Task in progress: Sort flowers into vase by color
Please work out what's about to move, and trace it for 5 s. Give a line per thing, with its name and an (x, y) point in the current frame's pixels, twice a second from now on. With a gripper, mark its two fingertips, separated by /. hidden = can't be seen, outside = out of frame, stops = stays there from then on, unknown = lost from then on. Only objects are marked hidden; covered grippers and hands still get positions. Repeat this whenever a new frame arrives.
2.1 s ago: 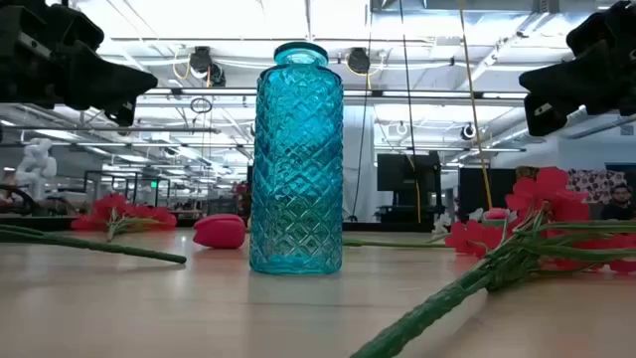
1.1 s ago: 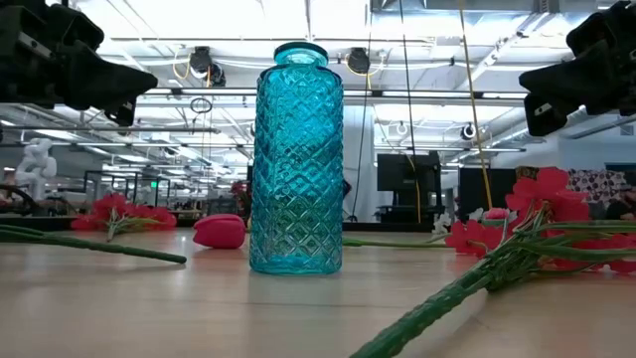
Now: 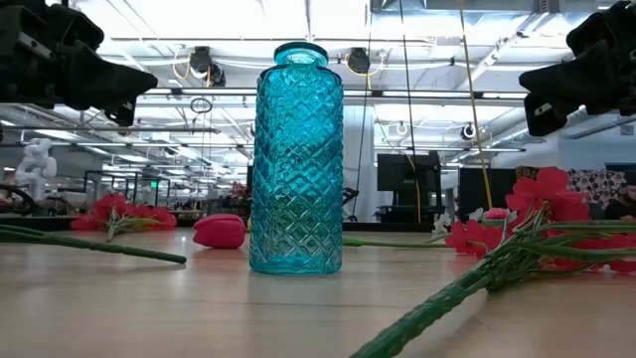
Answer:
robot's left gripper: (154, 86)/(151, 83) (154, 86)/(151, 84) (158, 55)/(156, 53) (197, 49)/(197, 49) (237, 59)/(237, 59) (225, 74)/(225, 74) (185, 103)/(188, 102) (150, 127)/(171, 125) (95, 174)/(124, 178) (102, 206)/(127, 209) (104, 226)/(127, 227)

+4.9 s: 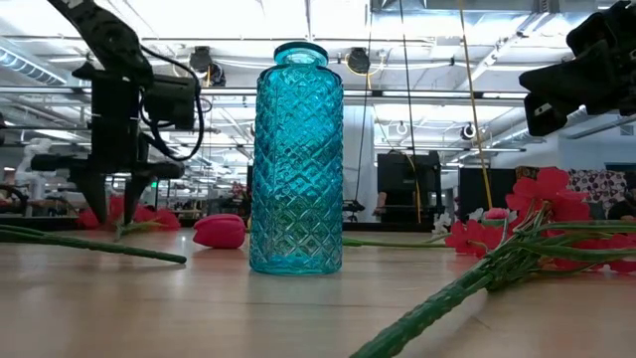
red flower bunch: (127, 218) (134, 219) (147, 220) (153, 220) (184, 209) (251, 98) (276, 35) (298, 41) (309, 52) stops
robot's left gripper: (105, 223)/(128, 223) (104, 237)/(125, 237) (116, 239)/(118, 239) (123, 239)/(125, 239) (191, 217)/(193, 216) (259, 119)/(260, 117) (279, 48)/(279, 47) (307, 49)/(307, 48) (315, 64)/(315, 63) stops

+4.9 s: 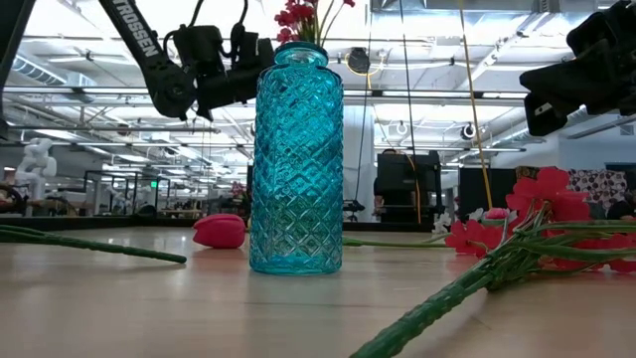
red flower bunch: (309, 52) (316, 62) (321, 81) (320, 111) (313, 118) (308, 119) stops
robot's left gripper: (315, 65)/(315, 64) (319, 85)/(319, 84) (319, 104)/(321, 102) (312, 125)/(315, 120) (284, 119)/(287, 115) (240, 140)/(247, 136) (175, 171)/(190, 166) (171, 163)/(187, 155) (186, 153)/(193, 147) (173, 155)/(172, 147) (161, 156)/(157, 146)
robot's right gripper: (522, 80)/(522, 80) (522, 80)/(522, 80) (522, 80)/(522, 80) (522, 80)/(522, 80) (521, 80)/(521, 80) (522, 80)/(522, 80) (521, 79)/(521, 80) (503, 66)/(503, 66) (454, 74)/(454, 74) (482, 108)/(483, 108) (490, 191)/(508, 192)

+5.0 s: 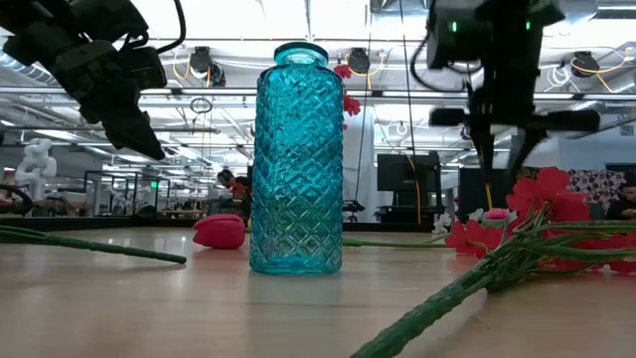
red flower bunch: (308, 119) (308, 119) (308, 119) (308, 119) (308, 119) (308, 119) (308, 119) (308, 119) (308, 119) (323, 118) (327, 118)
red tulip: (496, 223) (496, 223) (485, 224) (458, 184) (414, 109) (383, 53) (360, 29) (346, 40) (340, 46) (339, 58) (333, 87)
robot's left gripper: (161, 156)/(157, 146) (161, 156)/(157, 146) (166, 152)/(164, 141) (169, 151)/(168, 139) (176, 148)/(175, 137) (177, 148)/(178, 137) stops
robot's right gripper: (490, 191)/(508, 192) (473, 215)/(495, 218) (468, 235)/(482, 237) (449, 201)/(450, 201) (414, 109)/(414, 109) (380, 32)/(380, 32) (346, 33)/(346, 33) (329, 62)/(329, 62) (334, 48)/(334, 48) (328, 74)/(328, 74) (324, 100)/(328, 103)

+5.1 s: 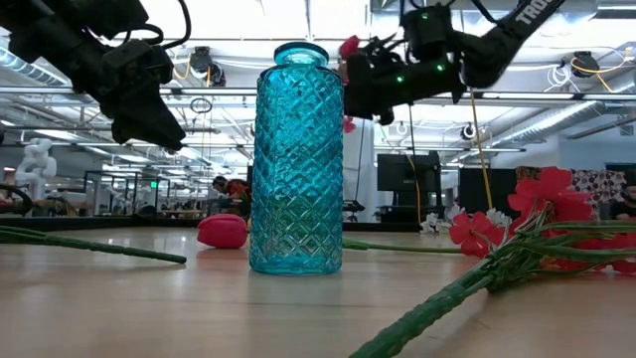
red tulip: (331, 93) (320, 99) stops
robot's left gripper: (180, 147)/(183, 137) (180, 147)/(182, 137) (179, 148)/(181, 138) (171, 159)/(180, 145) (199, 156)/(217, 142) (182, 151)/(209, 140) (121, 150)/(160, 137) outside/(31, 214) (7, 229)/(77, 220) (53, 231)/(92, 226) (67, 230)/(71, 226)
robot's right gripper: (319, 105)/(325, 110) (344, 123)/(350, 128) (414, 114)/(423, 120) (467, 135)/(472, 138) (492, 156)/(495, 160) (524, 156)/(525, 159) (524, 121)/(526, 127) (539, 121)/(537, 127) (532, 118)/(529, 123) (519, 109)/(517, 115) (510, 104)/(511, 111)

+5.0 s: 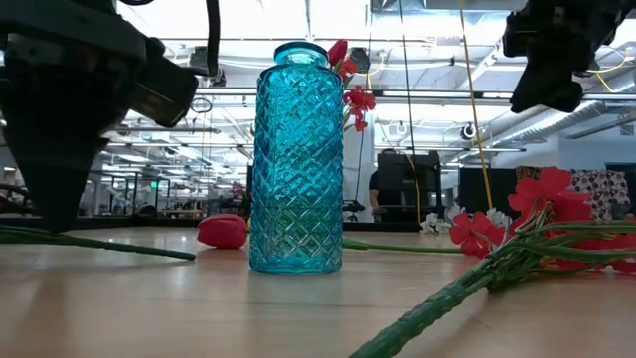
white flower bunch: (65, 240) (61, 240) (61, 218) (61, 196) (68, 183) (101, 201) (133, 219) (153, 230) stops
robot's left gripper: (67, 230)/(71, 226) (46, 218)/(32, 211) (1, 237)/outside outside (74, 188)/(70, 188) (120, 200)/(117, 200) (162, 209)/(135, 211) (117, 201)/(91, 205) (101, 206)/(135, 205) (142, 204)/(178, 201) (144, 240)/(181, 239)
robot's right gripper: (510, 104)/(511, 111) (501, 110)/(504, 116) (488, 118)/(492, 124) (489, 120)/(492, 126) (490, 120)/(491, 125) (479, 114)/(482, 120) (477, 116)/(481, 122) (484, 121)/(487, 126) (489, 125)/(490, 129) stops

